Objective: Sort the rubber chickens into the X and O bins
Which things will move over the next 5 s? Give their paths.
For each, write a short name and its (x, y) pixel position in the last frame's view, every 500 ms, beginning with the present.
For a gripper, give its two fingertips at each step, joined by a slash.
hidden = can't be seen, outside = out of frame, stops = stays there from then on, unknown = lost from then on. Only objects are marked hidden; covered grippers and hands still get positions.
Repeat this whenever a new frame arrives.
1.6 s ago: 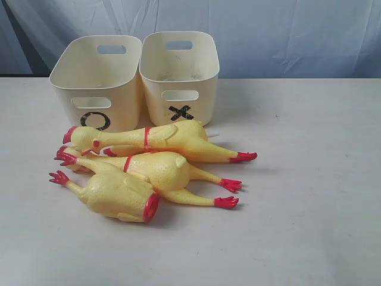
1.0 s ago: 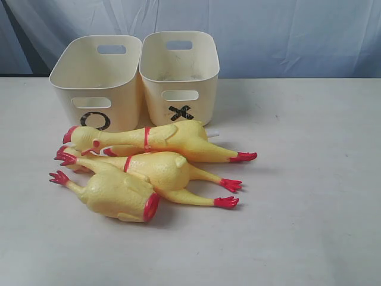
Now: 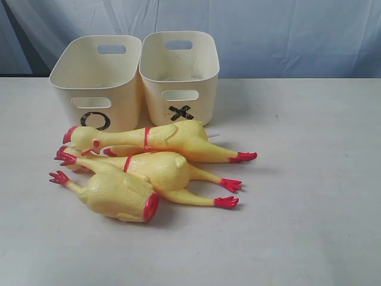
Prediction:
robot's left gripper: outside outside outside outside outside (76, 122)/(76, 122) (87, 138)/(88, 141) (106, 119)/(111, 150) (114, 123)/(116, 151) (113, 124)/(114, 151) (113, 127)/(114, 148)

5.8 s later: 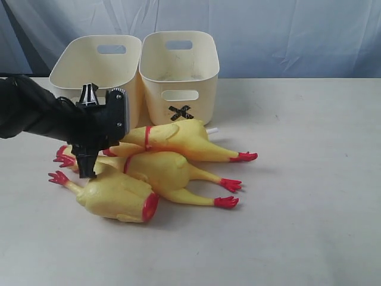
whole rubber chicken: (167, 139) (194, 133) (104, 43) (47, 21) (43, 18) (50, 15) (60, 15) (73, 22) (63, 26) (62, 35) (63, 47)
robot's left gripper: (115, 133)/(114, 145) (121, 121)/(121, 134) (80, 34)/(93, 40) (31, 29)/(45, 34) outside/(46, 4) outside/(67, 3) outside/(70, 3) (74, 23)/(86, 27) (41, 53)/(54, 58) (14, 60)/(27, 66) outside/(10, 70)

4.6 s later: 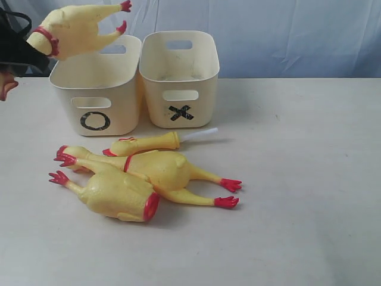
whole rubber chicken: (63, 37) (63, 49) (74, 66) (79, 80) (79, 75) (80, 79) (80, 83) stops
robot's left gripper: (11, 65)/(24, 70) (0, 66)/(13, 73) (32, 76)/(43, 80) (38, 84)/(52, 90) (43, 66)/(57, 71) (40, 59)/(64, 68) (37, 56)/(64, 68) (27, 22)/(53, 32) (35, 11)/(58, 23) (46, 86)/(67, 103) (41, 137)/(63, 155)

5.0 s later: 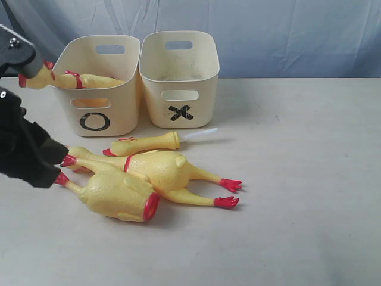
headless rubber chicken body: (112, 191) (112, 191) (112, 191) (112, 191) (112, 191) (112, 191) (112, 191) (112, 191) (112, 191) (112, 191) (112, 159)
robot's left gripper: (41, 137)/(63, 155) (24, 166)/(47, 184) (15, 175)/(38, 193) (11, 174)/(34, 192) (7, 182)/(30, 201) outside/(22, 196) outside/(16, 193) stops
robot's right gripper: outside outside outside outside (322, 144)/(322, 144) (242, 137)/(242, 137) (165, 189)/(169, 181) (120, 227)/(136, 191) (105, 218)/(127, 174) (113, 218)/(132, 175) (118, 210)/(130, 182)

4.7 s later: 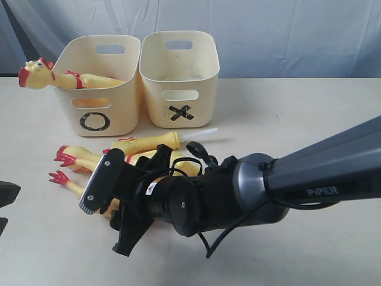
headless rubber chicken body: (112, 191) (112, 138) (113, 85) (122, 51) (144, 46) (166, 41) (174, 44) (182, 52) (184, 76) (185, 91) (185, 92)
robot's right gripper: (116, 216)/(132, 178) (118, 210)/(130, 183) (102, 180)/(118, 153) (162, 60)/(187, 46) (174, 24)/(196, 18) (169, 49)/(187, 42) (186, 59)/(203, 53) (186, 59)/(203, 53) (183, 59)/(206, 51) (183, 50)/(206, 42) (176, 29)/(201, 19)

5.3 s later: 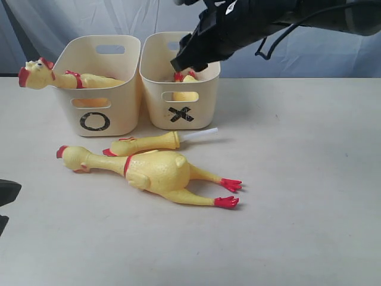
robot's left gripper: outside/(17, 192) outside/(17, 191) outside/(18, 190) outside/(18, 190) outside/(18, 190) outside/(18, 190) (34, 148)/(50, 174) (91, 146)/(93, 172) (93, 149)/(92, 172) (103, 149)/(101, 178) (112, 149)/(110, 177)
robot's right gripper: (180, 62)/(201, 47) (187, 118)/(198, 97) (166, 139)/(175, 117) (165, 137)/(174, 116) (167, 147)/(176, 126) (166, 150)/(175, 129) (164, 140)/(174, 119) (162, 134)/(174, 113) (163, 136)/(175, 116) (161, 131)/(175, 112) (161, 131)/(175, 112)

